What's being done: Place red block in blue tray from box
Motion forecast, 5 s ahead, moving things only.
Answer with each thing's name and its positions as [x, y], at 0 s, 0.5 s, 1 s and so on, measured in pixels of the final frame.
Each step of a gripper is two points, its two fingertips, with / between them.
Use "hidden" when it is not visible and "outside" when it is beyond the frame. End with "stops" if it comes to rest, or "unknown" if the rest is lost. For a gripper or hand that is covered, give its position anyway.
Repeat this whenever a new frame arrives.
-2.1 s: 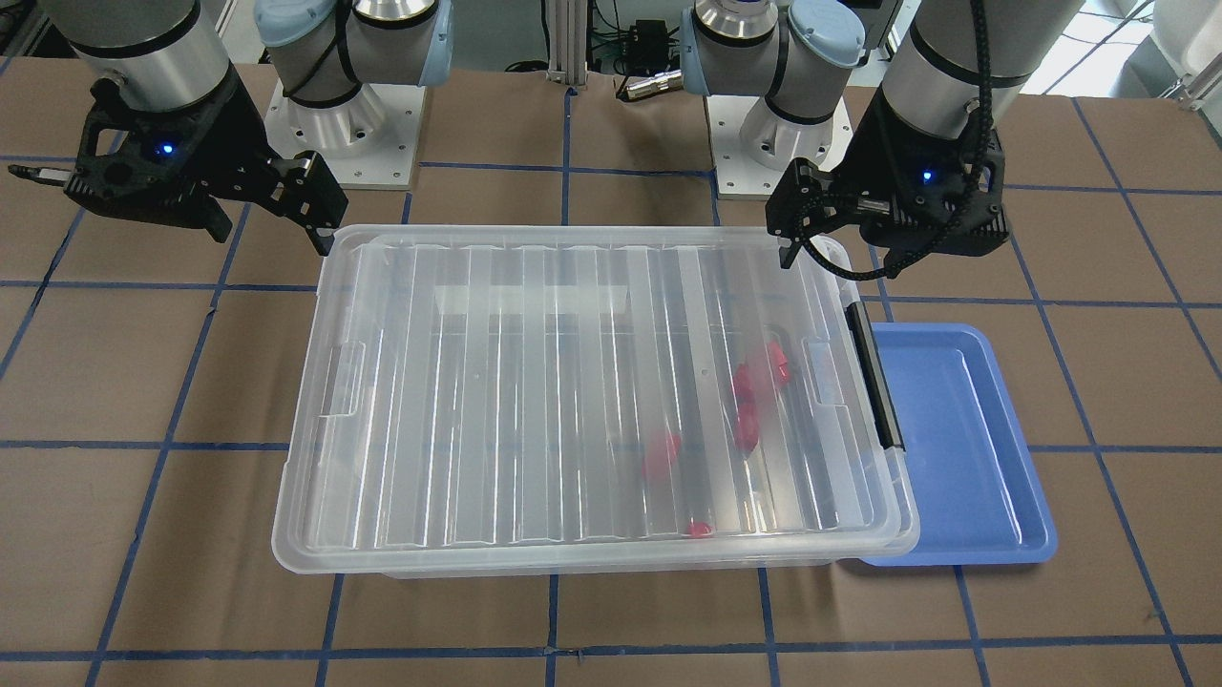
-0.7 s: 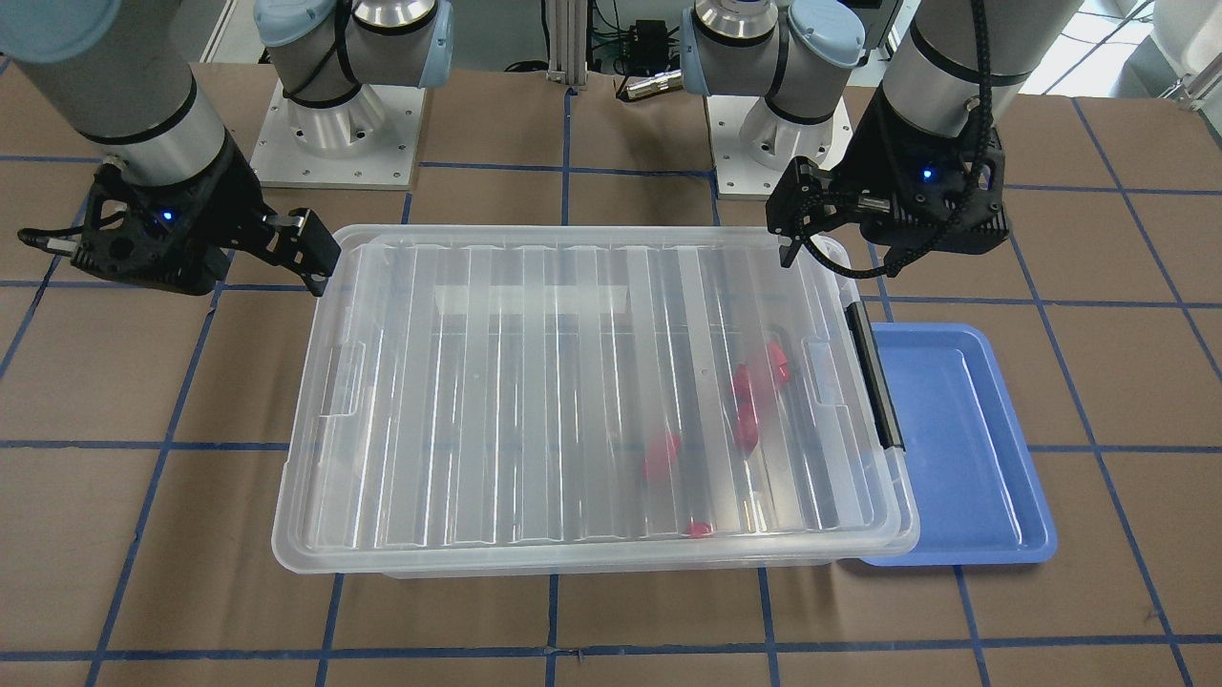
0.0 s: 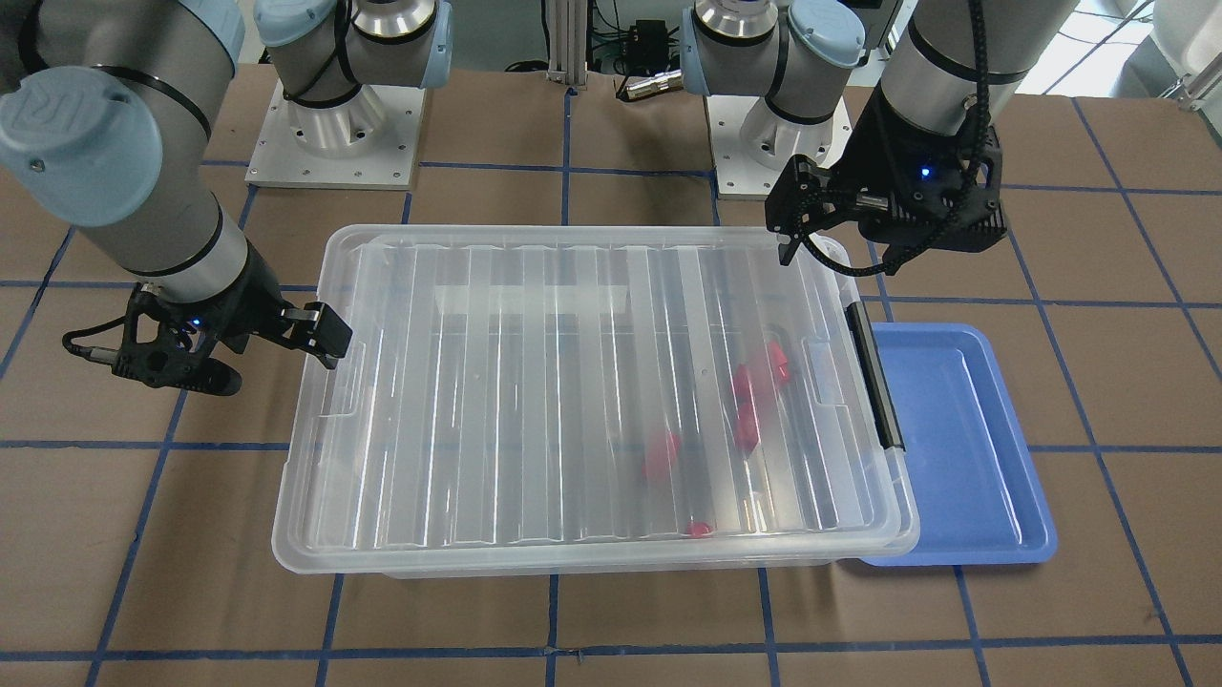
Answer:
clear plastic box lid: [586, 395] [583, 395] [579, 395] [547, 395] [507, 395] [467, 395] [440, 395] [412, 395] [385, 395] [376, 394] [369, 393]
robot's left gripper: [881, 268]/[786, 259] [881, 267]/[786, 259] [881, 266]/[786, 258] [882, 265]/[787, 257] [882, 265]/[787, 256] [882, 264]/[787, 256] [882, 264]/[787, 256] [882, 264]/[787, 255] [876, 287]/[783, 278] [842, 349]/[760, 343] [813, 412]/[739, 411]
robot's right gripper: [330, 357]/[246, 342] [336, 371]/[255, 356] [324, 380]/[244, 363] [304, 383]/[223, 366] [264, 390]/[181, 374] [207, 389]/[121, 378] [150, 387]/[62, 378] [125, 386]/[35, 379] [111, 386]/[20, 379] [99, 383]/[9, 374] [91, 371]/outside

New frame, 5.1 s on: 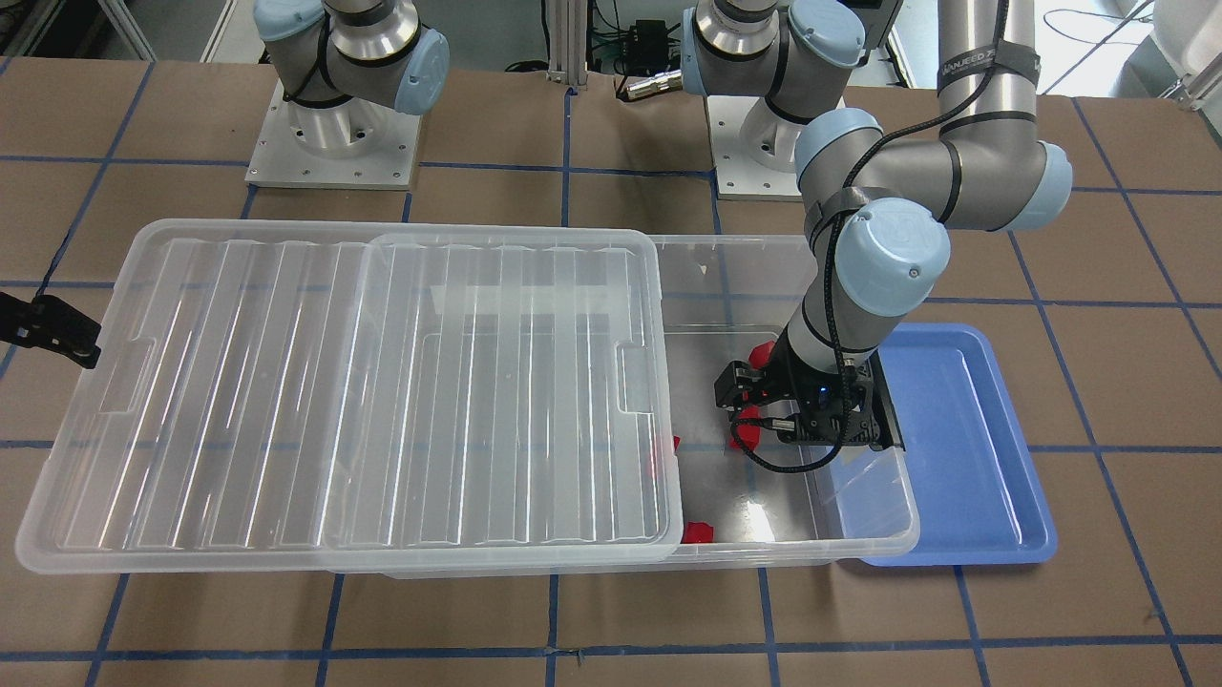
red block: [747, 427] [747, 427] [747, 427] [747, 427] [750, 431] [757, 435] [791, 414] [828, 402] [868, 404] [908, 407] [932, 408]
robot's left gripper: [808, 415]/[736, 414] [789, 422]/[720, 420] [782, 429]/[715, 427] [779, 426]/[715, 423] [768, 426]/[718, 424] [764, 441]/[739, 439] [784, 420]/[756, 418] [861, 384]/[832, 385] [966, 370]/[939, 370] [945, 399]/[923, 399] [937, 406]/[914, 406]
robot's right gripper: [90, 361]/outside [97, 322]/outside [118, 313]/[15, 304] [126, 316]/[23, 308] [128, 316]/[26, 307] [132, 315]/[31, 307] [137, 311]/[37, 303] [141, 314]/[41, 306] [138, 314]/[39, 306] [128, 320]/[29, 312] [78, 343]/outside

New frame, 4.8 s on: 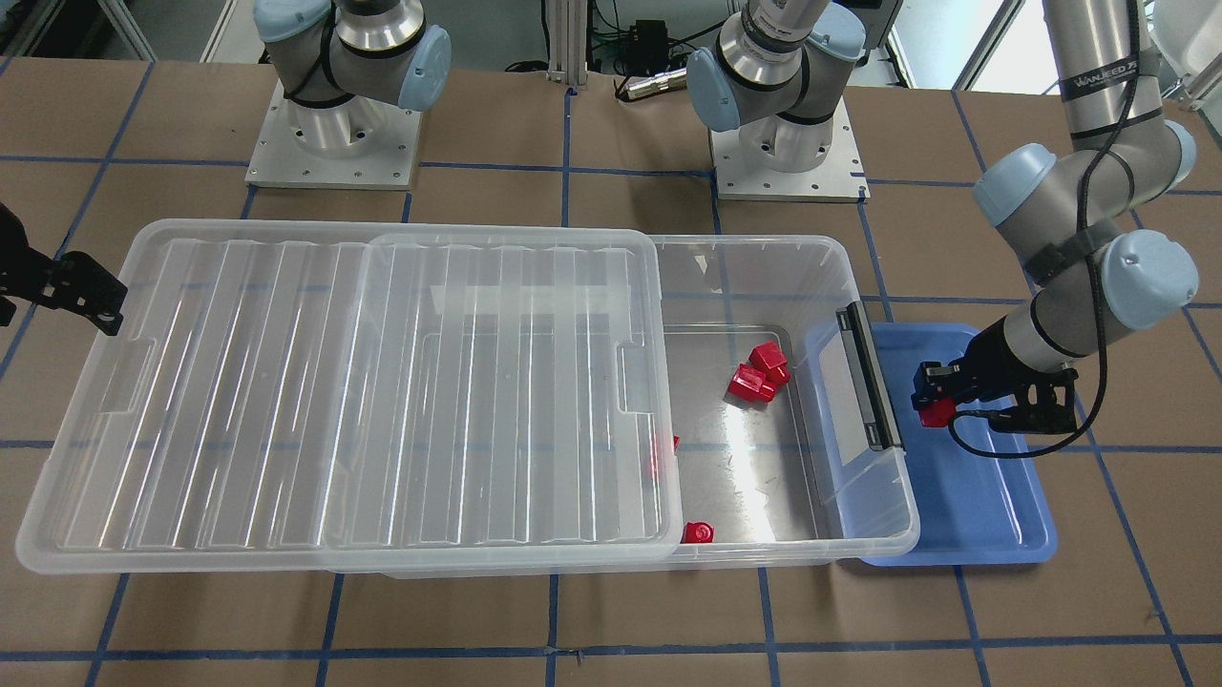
clear plastic box lid: [367, 393] [367, 393] [368, 393] [372, 392] [375, 392] [389, 392] [425, 393] [461, 394] [499, 395] [536, 395] [561, 395]
robot's left gripper: [936, 406]/[914, 405] [963, 406]/[924, 406] [1007, 370]/[932, 366] [922, 324]/[831, 312] [863, 260]/[770, 241] [880, 263]/[789, 246] [889, 266]/[799, 250] stops
robot's right gripper: [92, 335]/outside [50, 353]/outside [54, 382]/outside [57, 385]/outside [81, 379]/outside [95, 374]/[8, 365] [122, 377]/[38, 368] [169, 385]/[86, 373] [214, 390]/[132, 376] [245, 392]/[164, 376] [277, 391]/[194, 378]

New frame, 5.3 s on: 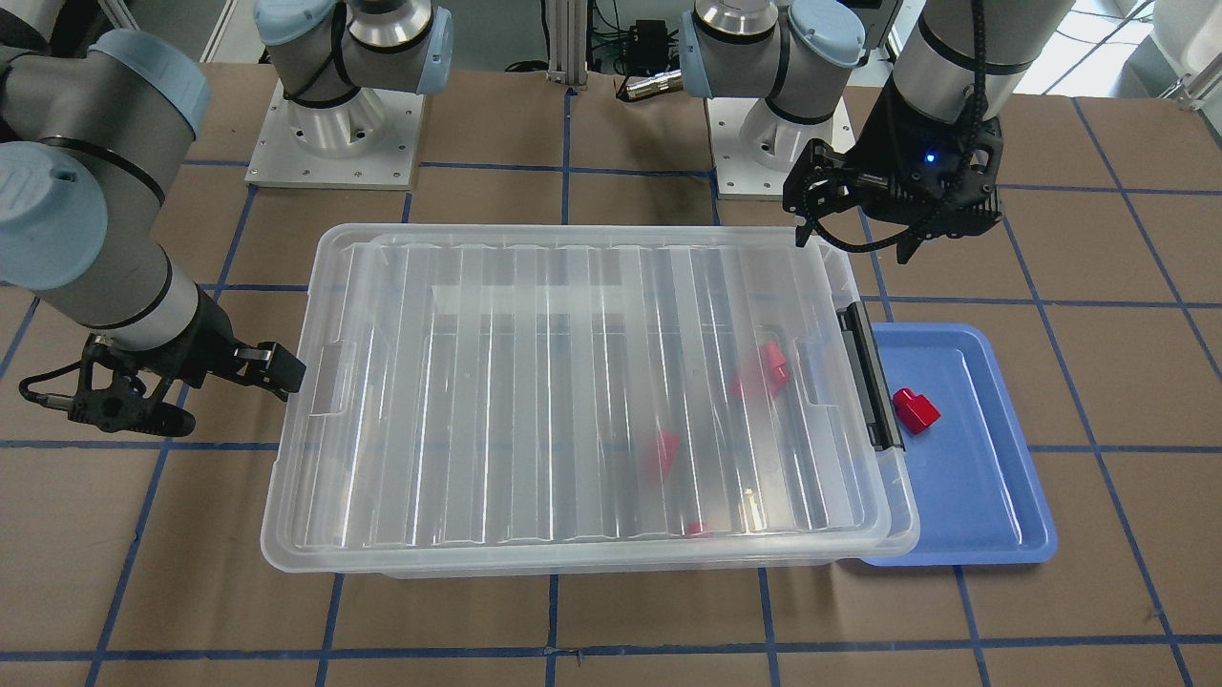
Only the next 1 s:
robot's right gripper: [286, 391]/[203, 378] [288, 392]/[205, 379] [251, 371]/[160, 356]

